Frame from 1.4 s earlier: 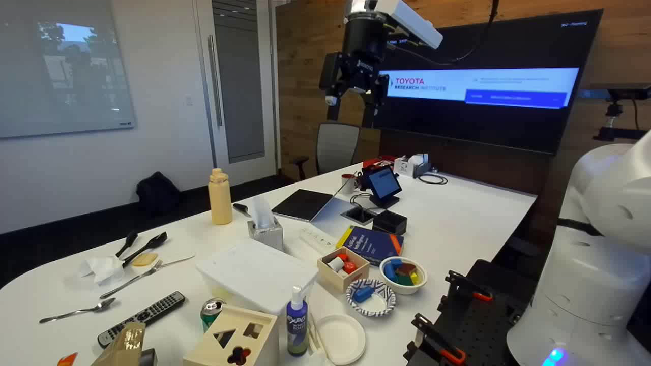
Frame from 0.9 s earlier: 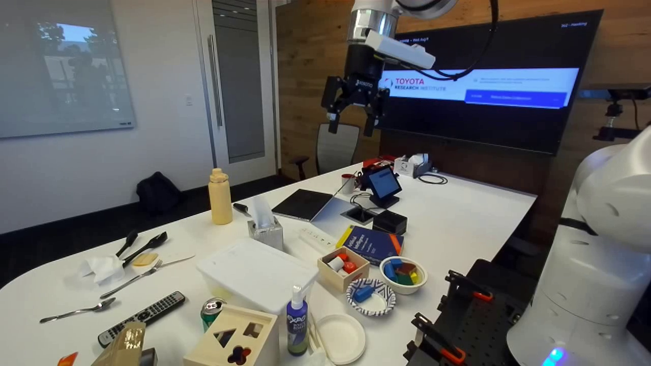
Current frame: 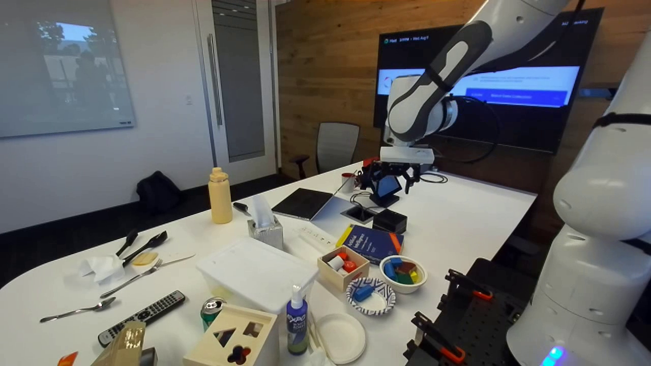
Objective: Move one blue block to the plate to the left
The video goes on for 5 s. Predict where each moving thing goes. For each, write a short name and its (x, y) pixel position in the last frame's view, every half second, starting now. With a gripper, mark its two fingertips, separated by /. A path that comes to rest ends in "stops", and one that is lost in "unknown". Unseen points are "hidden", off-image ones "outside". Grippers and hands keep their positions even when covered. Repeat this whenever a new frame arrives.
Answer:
blue block: (397, 265) (397, 265) (397, 265) (397, 265) (397, 265) (397, 265) (399, 264) (400, 259) (390, 240) (382, 258) (377, 283)
gripper: (404, 192)/(377, 191) (416, 219)/(389, 219) (416, 238)/(389, 239) (415, 248)/(389, 250) (414, 251)/(389, 253) (414, 255)/(389, 258) (410, 263)/(396, 264) (407, 259)/(397, 260) (396, 238)/(386, 240) (386, 264)/(376, 267) (384, 282)/(374, 286)

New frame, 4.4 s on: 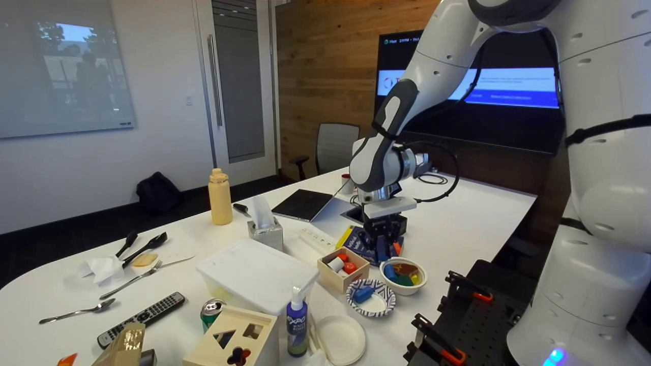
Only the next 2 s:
blue block: (382, 252) (379, 281) (372, 288) (367, 292) (367, 293)
gripper: (387, 257)/(377, 260) (384, 279)/(374, 283) (386, 289)/(375, 294) (390, 277)/(366, 286) (391, 240)/(365, 245)

